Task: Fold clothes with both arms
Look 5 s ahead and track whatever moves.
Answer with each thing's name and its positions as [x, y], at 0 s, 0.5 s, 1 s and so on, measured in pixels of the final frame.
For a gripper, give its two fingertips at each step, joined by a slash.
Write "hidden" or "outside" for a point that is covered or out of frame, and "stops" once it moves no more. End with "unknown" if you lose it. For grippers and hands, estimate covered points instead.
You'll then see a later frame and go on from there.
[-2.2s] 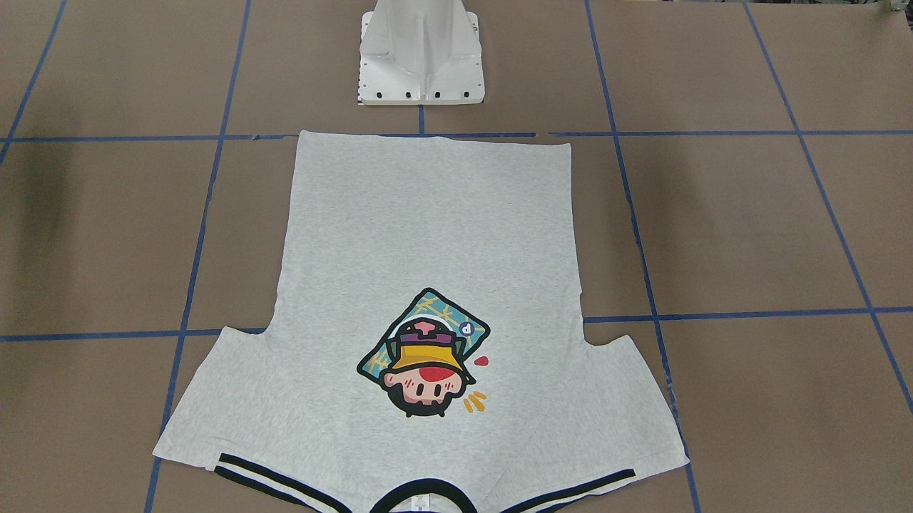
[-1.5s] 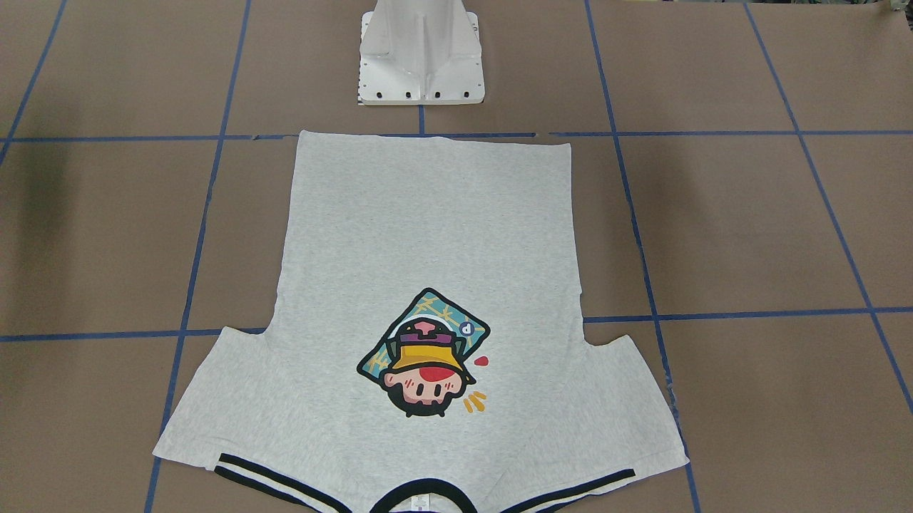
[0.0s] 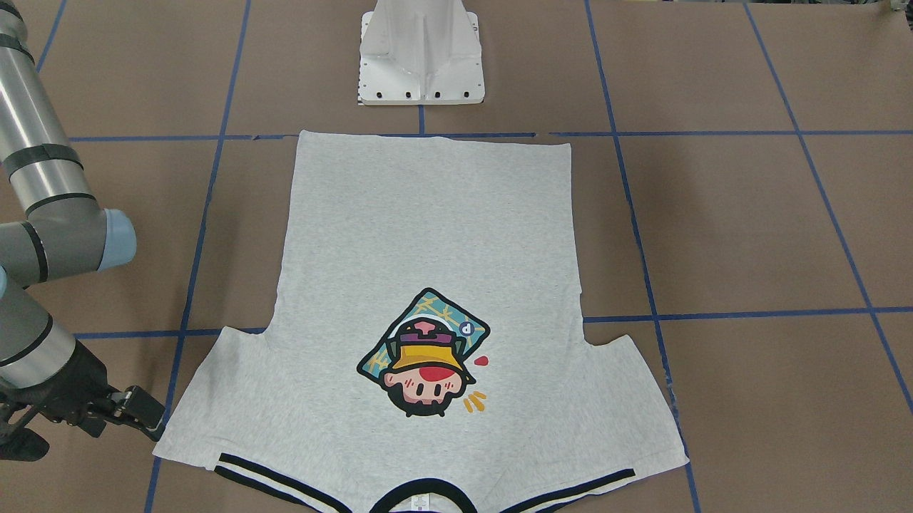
robot's left gripper: outside outside outside outside outside outside outside outside outside/[896, 249] [843, 320]/[792, 308] [764, 383]/[718, 380]
robot's right gripper: [158, 434]/[103, 431] [178, 459]/[123, 452] [180, 459]/[129, 452] [179, 457]/[136, 450] [165, 456]/[154, 454] [180, 460]/[179, 460] [271, 438]/[270, 438] [315, 463]/[314, 462] [352, 453]/[329, 448] [355, 427]/[298, 420] [305, 403]/[251, 398]

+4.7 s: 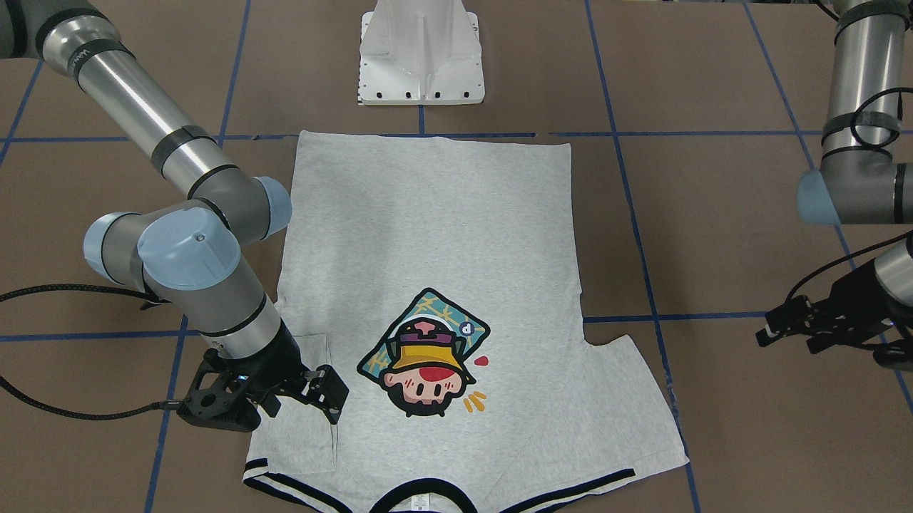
robot's left gripper: [810, 347]/[762, 339] [744, 403]/[699, 402] [705, 431]/[669, 433] [687, 441]/[664, 443] [671, 445]/[669, 445] [607, 438]/[607, 438] [565, 443]/[565, 443] [556, 461]/[552, 462] [557, 405]/[520, 405] [587, 320]/[550, 313] [598, 285]/[563, 275]
robot's right gripper: [337, 419]/[281, 413] [283, 394]/[229, 390] [251, 388]/[199, 384] [241, 387]/[190, 382] [239, 388]/[187, 383] [233, 391]/[181, 386] [228, 393]/[176, 387] [232, 391]/[180, 385] [284, 329]/[237, 324] [331, 202]/[291, 196] [331, 146]/[299, 137]

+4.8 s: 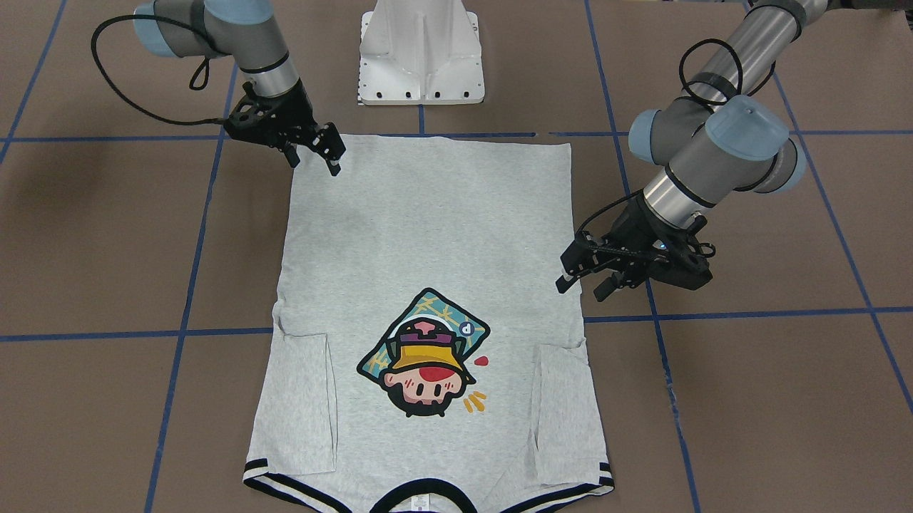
robot's left gripper: [596, 290]/[561, 281] [603, 280]/[567, 269] [606, 279]/[570, 269] [605, 279]/[569, 269] [600, 276]/[564, 267] [577, 237]/[545, 232] [557, 168]/[525, 170] [563, 138]/[536, 145] [560, 133]/[540, 138] [550, 134]/[550, 134] [560, 129]/[540, 135]
robot's right gripper: [334, 158]/[299, 149] [327, 144]/[297, 134] [324, 145]/[296, 134] [321, 143]/[304, 137] [309, 138]/[309, 138] [301, 125]/[301, 125] [292, 115]/[292, 115] stops

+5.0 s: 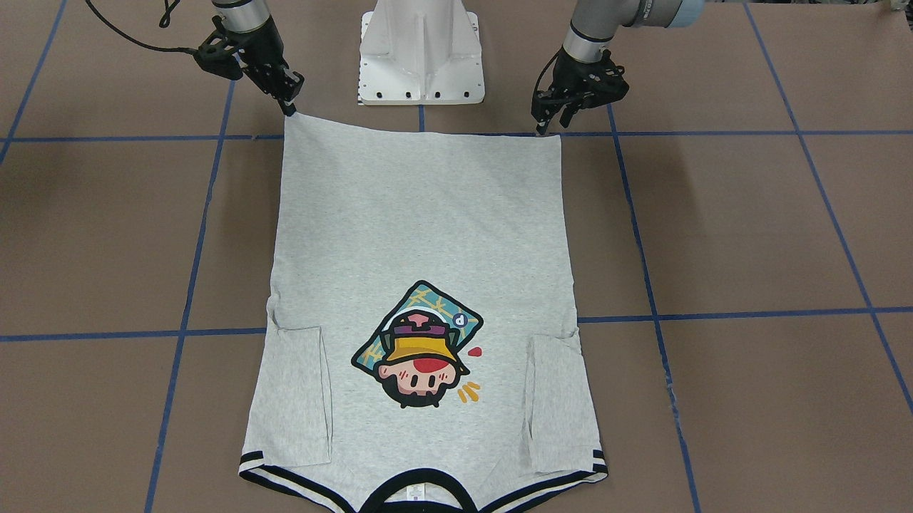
grey printed T-shirt: [421, 323] [421, 323] [421, 323] [421, 323] [420, 320] [418, 310] [419, 301] [421, 314] [423, 338] [425, 359] [426, 366]
robot's left gripper: [559, 129]/[541, 135] [561, 133]/[542, 138] [562, 136]/[547, 141] [555, 140]/[554, 140] [546, 126]/[545, 126] [534, 83]/[534, 83] [537, 83]/[537, 83] [555, 197]/[555, 197] [588, 297]/[588, 297] [610, 380]/[610, 380] [611, 405]/[611, 405]
robot's right gripper: [291, 115]/[291, 115] [291, 115]/[290, 115] [291, 115]/[290, 115] [291, 115]/[291, 115] [291, 114]/[290, 114] [278, 98]/[278, 98] [276, 110]/[276, 110] [278, 207]/[278, 207] [257, 308]/[256, 308] [252, 380]/[251, 380] [253, 419]/[252, 419]

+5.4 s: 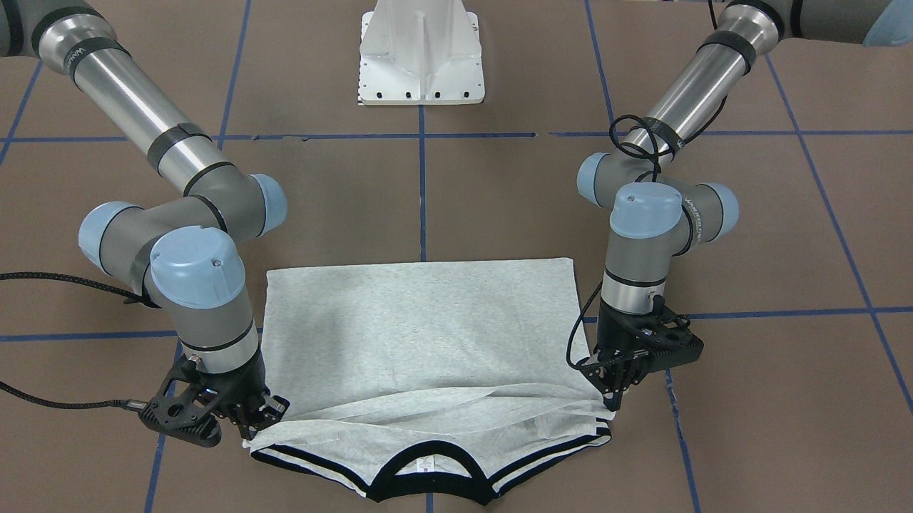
grey printed T-shirt: [427, 370] [427, 371] [428, 372] [428, 372] [428, 372] [428, 372] [428, 372] [426, 368] [405, 332] [384, 295] [368, 259]
robot's left gripper: [611, 409]/[611, 409] [615, 411]/[615, 411] [636, 409]/[608, 412] [631, 401]/[601, 404] [628, 392]/[596, 394] [631, 390]/[599, 392] [633, 389]/[601, 392] [636, 388]/[604, 391] [636, 369]/[591, 370] [621, 322]/[578, 318] [576, 249]/[542, 246]
robot's right gripper: [251, 434]/[250, 434] [249, 443]/[247, 443] [267, 439]/[237, 430] [285, 363]/[255, 352] [291, 304]/[265, 290] [286, 285]/[262, 271] [289, 281]/[268, 269] [280, 277]/[279, 276] [273, 251]/[272, 251] [274, 163]/[273, 162] [297, 95]/[296, 95]

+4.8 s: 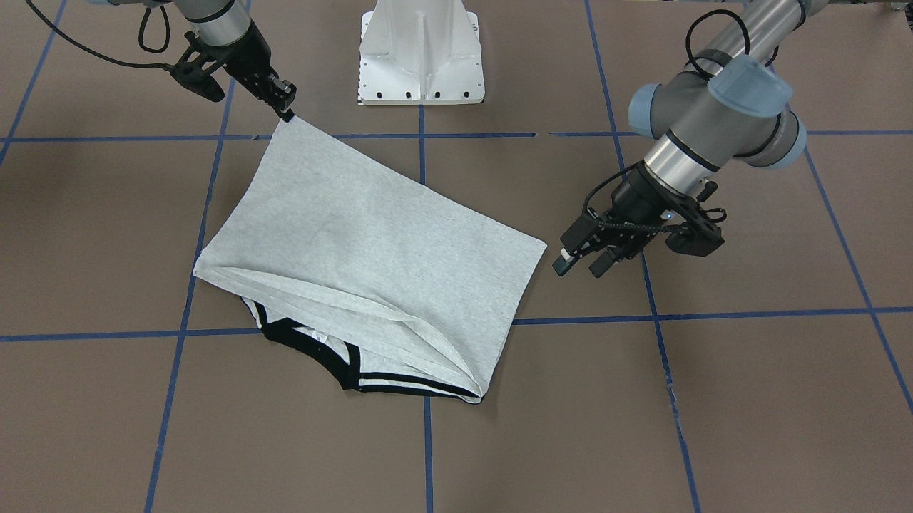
grey printed T-shirt: [371, 272] [362, 235] [354, 198] [353, 191] [353, 192] [354, 192] [358, 197] [380, 219] [401, 241] [417, 267] [431, 295]
robot's left gripper: [592, 275]/[556, 272] [553, 211]/[520, 206] [534, 170]/[499, 172] [522, 165]/[485, 174] [522, 185]/[491, 197] [520, 190]/[496, 200] [518, 195]/[501, 203] [518, 211]/[517, 211] [547, 274]/[546, 274] [546, 393]/[545, 393] [559, 431]/[549, 436]
robot's right gripper: [290, 118]/[289, 118] [305, 55]/[304, 55] [305, 41]/[296, 37] [295, 94]/[265, 77] [292, 146]/[261, 129] [293, 152]/[262, 135] [292, 153]/[261, 135] [293, 153]/[262, 135] [295, 156]/[264, 138] [295, 163]/[265, 144] [323, 166]/[291, 149]

